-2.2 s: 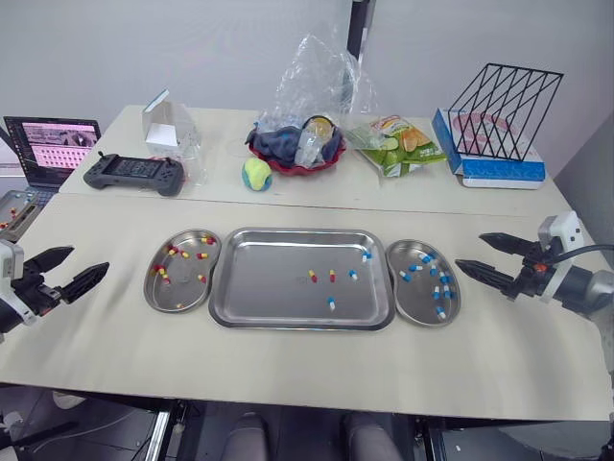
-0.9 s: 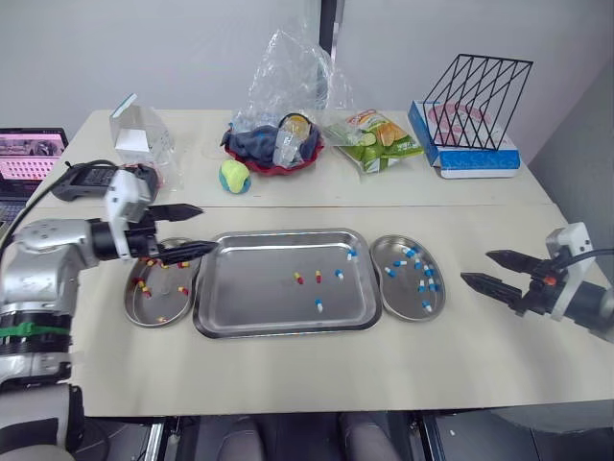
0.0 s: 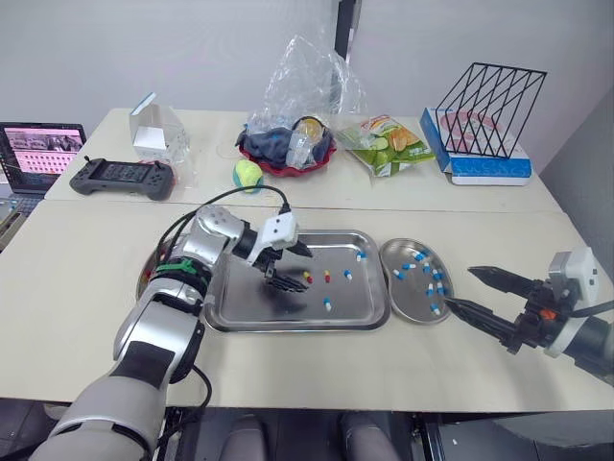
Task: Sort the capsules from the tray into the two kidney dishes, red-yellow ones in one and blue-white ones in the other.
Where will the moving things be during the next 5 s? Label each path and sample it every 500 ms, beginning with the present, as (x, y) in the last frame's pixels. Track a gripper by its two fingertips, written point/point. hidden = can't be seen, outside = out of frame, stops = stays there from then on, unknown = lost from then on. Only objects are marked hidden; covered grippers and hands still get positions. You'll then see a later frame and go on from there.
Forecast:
red-yellow capsule: (308, 277) (311, 276) (304, 256) (269, 258) (227, 266) (192, 266) (190, 241) stops
left gripper: (313, 256)/(308, 288) (314, 266)/(315, 282) (304, 254)/(303, 260) (269, 258)/(268, 262) (227, 266)/(226, 270) (187, 264)/(191, 274) (145, 230)/(171, 256) (66, 226)/(106, 243) (61, 259)/(101, 272) (61, 259)/(100, 270) (89, 246)/(122, 263)
right gripper: (467, 269)/(444, 300) (470, 269)/(446, 299) (469, 264)/(444, 293) (459, 260)/(436, 289) (445, 256)/(427, 286) (436, 252)/(420, 282) (447, 245)/(430, 273) (478, 231)/(453, 253) (488, 236)/(461, 255) (489, 234)/(462, 254) (481, 233)/(457, 255)

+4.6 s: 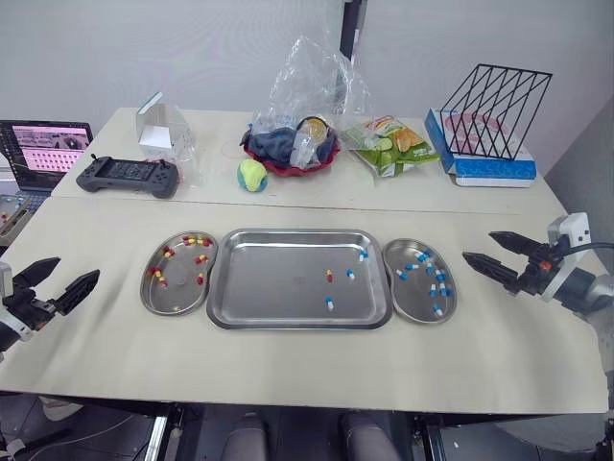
red-yellow capsule: (190, 241) (189, 241) (184, 243) (183, 244) (181, 244) (181, 244) (180, 245) (177, 246) stops
blue-white capsule: (330, 303) (329, 303) (326, 303) (325, 303) (324, 303) (323, 303) (343, 294) (376, 280) (409, 266) (395, 278) (393, 278)
left gripper: (60, 258)/(100, 270) (96, 243)/(128, 262) (88, 259)/(120, 281) (81, 290)/(114, 316) (83, 298)/(118, 326) (83, 296)/(117, 325) (87, 292)/(121, 322) (97, 287)/(128, 317) (106, 282)/(136, 312) (107, 279)/(136, 308) (92, 279)/(123, 304)
right gripper: (489, 233)/(462, 254) (479, 233)/(456, 255) (400, 251)/(387, 287) (344, 264)/(332, 302) (325, 281)/(320, 304) (324, 290)/(321, 306) (344, 286)/(342, 298) (377, 275)/(376, 283) (410, 264)/(411, 269) (449, 218)/(430, 252) (500, 228)/(470, 252)

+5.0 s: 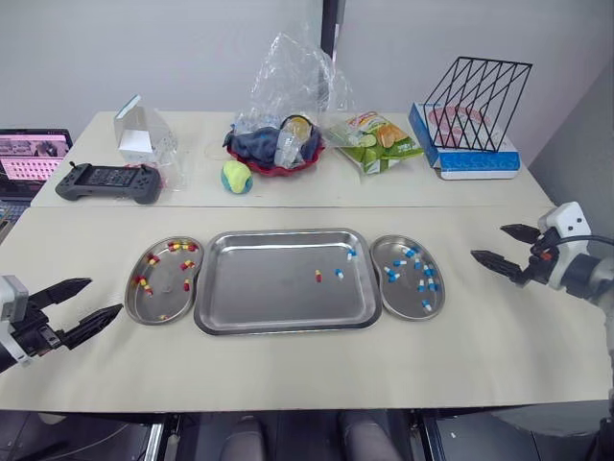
red-yellow capsule: (175, 247) (175, 247) hidden hidden hidden (192, 240) (192, 240) (191, 241) (190, 242) (189, 242) hidden
red-yellow capsule: (319, 276) (319, 276) (323, 276) (327, 276) (330, 276) (331, 276) (331, 275) hidden hidden hidden hidden
blue-white capsule: (393, 278) (394, 278) (399, 279) (403, 280) stops
blue-white capsule: (339, 274) (340, 274) (344, 274) (348, 274) stops
blue-white capsule: (351, 254) (351, 254) (356, 254) (361, 255) stops
left gripper: (92, 279)/(123, 304) (81, 276)/(114, 298) (158, 258)/(181, 284) (235, 240)/(247, 270) (301, 230)/(305, 264) (327, 252)/(328, 285) (334, 266)/(336, 282) (332, 272)/(332, 280) (330, 273)/(329, 277) (312, 256)/(311, 260) (258, 241)/(257, 246)
right gripper: (500, 228)/(470, 252) (501, 232)/(470, 255) (497, 234)/(466, 258) (493, 235)/(461, 262) (493, 237)/(460, 265) (508, 238)/(471, 265) (520, 242)/(479, 267) (515, 241)/(476, 266) (509, 239)/(471, 263) (496, 233)/(460, 258) (476, 225)/(444, 251)

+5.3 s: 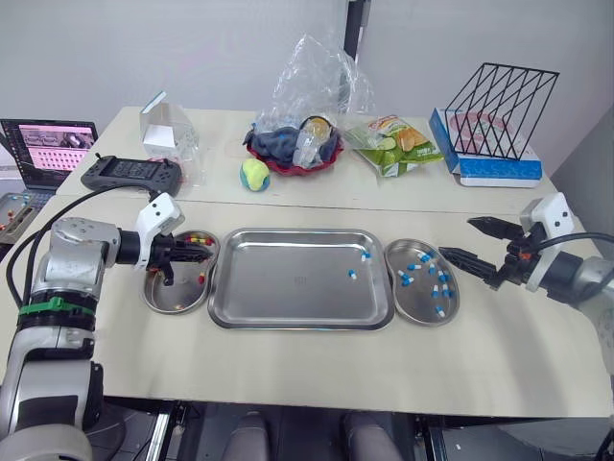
red-yellow capsule: (192, 240) (190, 241) (190, 241) (191, 240) (188, 242) (185, 243) (179, 245) stops
red-yellow capsule: (210, 256) (202, 262) (198, 266) (199, 265) (196, 266) (193, 268) (188, 270) stops
blue-white capsule: (408, 281) (407, 281) (406, 281) (407, 281) (404, 280) (401, 279) (396, 278) hidden hidden (394, 278) hidden
left gripper: (212, 253)/(210, 257) (183, 241)/(195, 259) (134, 235)/(159, 259) (69, 244)/(101, 263) (62, 261)/(95, 279) (72, 256)/(103, 276) (112, 258)/(132, 288) (127, 268)/(146, 300) (132, 272)/(152, 306) stops
right gripper: (467, 221)/(438, 248) (464, 220)/(437, 248) (471, 221)/(444, 248) (495, 225)/(466, 250) (515, 232)/(484, 253) (507, 233)/(476, 256) (449, 229)/(421, 254) (367, 246)/(343, 261) (330, 261)/(315, 274) (327, 269)/(322, 279) (336, 255)/(334, 260)

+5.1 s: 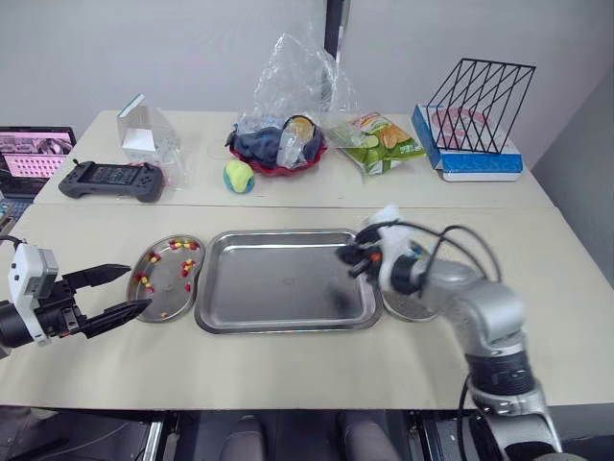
blue-white capsule: hidden (405, 260) (404, 279) (403, 283) (401, 281) (401, 280) (399, 280) (401, 281) hidden hidden hidden
left gripper: (131, 268)/(152, 301) (135, 255)/(157, 289) (133, 255)/(155, 289) (102, 264)/(131, 290) (75, 270)/(111, 290) (74, 271)/(109, 290) (75, 266)/(111, 286) (87, 267)/(120, 289) (90, 267)/(123, 291) (88, 267)/(120, 290) (85, 265)/(117, 288)
right gripper: (339, 251)/(337, 254) (407, 257)/(405, 261) (424, 250)/(405, 268) (492, 244)/(461, 258) (540, 251)/(503, 258) (537, 249)/(500, 257) (513, 231)/(478, 244) (420, 234)/(392, 249) (368, 241)/(345, 254) (356, 246)/(332, 256) (345, 250)/(322, 257)

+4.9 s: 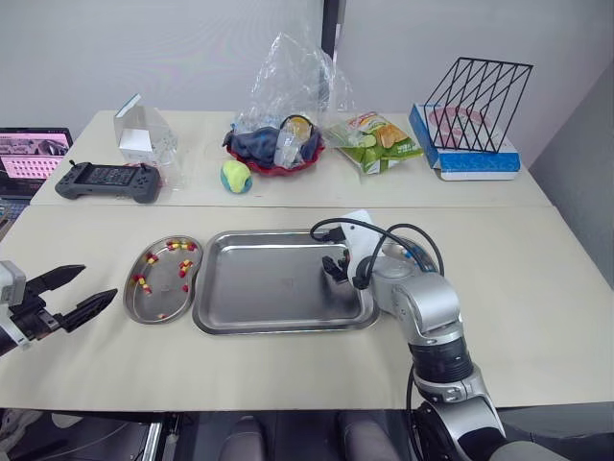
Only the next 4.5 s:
left gripper: (85, 266)/(117, 289) (83, 261)/(115, 283) (83, 260)/(115, 282) (83, 260)/(115, 282) (83, 259)/(116, 282) (84, 260)/(117, 283) (84, 260)/(117, 283) (89, 256)/(121, 280) (91, 253)/(122, 277) (92, 249)/(123, 273)
right gripper: (345, 250)/(322, 257) (345, 249)/(322, 256) (340, 248)/(316, 255) (341, 242)/(318, 249) (336, 247)/(313, 254) (336, 247)/(314, 254) (337, 250)/(316, 257) (331, 256)/(321, 260) (354, 242)/(348, 246) (377, 228)/(374, 231)

